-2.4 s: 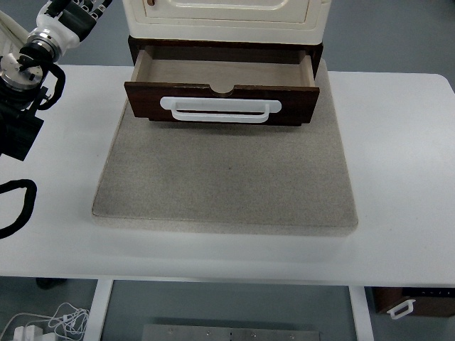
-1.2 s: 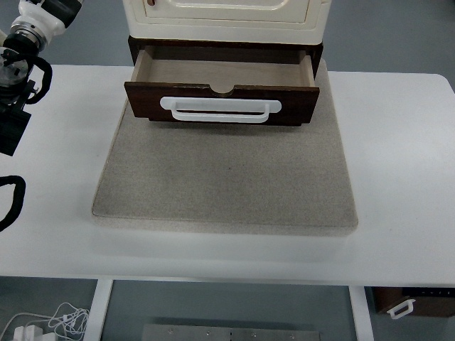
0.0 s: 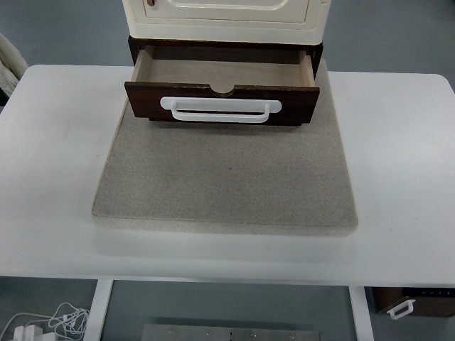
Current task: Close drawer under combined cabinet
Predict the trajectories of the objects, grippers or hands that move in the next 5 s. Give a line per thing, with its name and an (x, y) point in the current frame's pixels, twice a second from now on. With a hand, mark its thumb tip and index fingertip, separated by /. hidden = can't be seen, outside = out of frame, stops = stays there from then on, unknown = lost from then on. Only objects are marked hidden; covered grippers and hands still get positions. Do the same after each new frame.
dark wooden drawer with white handle: (223, 88) (223, 88) (223, 88) (223, 88) (223, 88) (223, 88) (223, 88) (223, 88) (223, 86) (223, 82) (224, 77)
black and white robot hand: outside outside outside (315, 103)/(352, 28) (290, 208)/(336, 143) (237, 230)/(285, 186) (208, 225)/(254, 190) (205, 200)/(246, 167) (207, 187)/(245, 153) (209, 177)/(243, 143) (210, 164)/(240, 129)

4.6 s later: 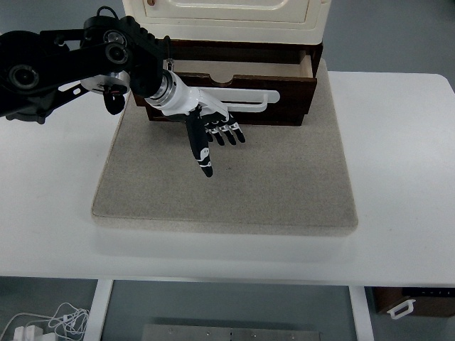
dark wooden drawer with white handle: (223, 81) (224, 76) (224, 72) (225, 68) stops
black and white robot hand: (209, 175)/(243, 141) (211, 162)/(239, 127) (212, 148)/(235, 113) (217, 137)/(238, 101) (238, 138)/(269, 101) (293, 62)/(320, 43) outside outside outside outside outside

